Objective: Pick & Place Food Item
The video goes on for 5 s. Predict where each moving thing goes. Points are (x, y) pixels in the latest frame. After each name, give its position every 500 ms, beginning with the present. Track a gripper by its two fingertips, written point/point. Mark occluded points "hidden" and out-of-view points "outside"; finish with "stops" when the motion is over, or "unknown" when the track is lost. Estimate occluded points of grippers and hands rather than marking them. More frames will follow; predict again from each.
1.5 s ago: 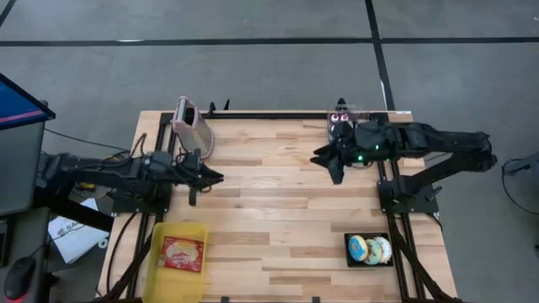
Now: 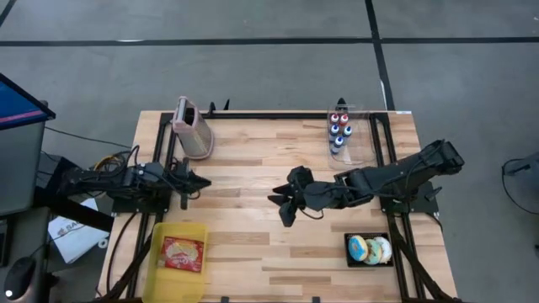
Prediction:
robot's right gripper: (269, 197)/(273, 191) (265, 196)/(269, 189) (268, 200)/(268, 192) (304, 203)/(302, 195) (328, 193)/(327, 185) (339, 188)/(338, 181) stops

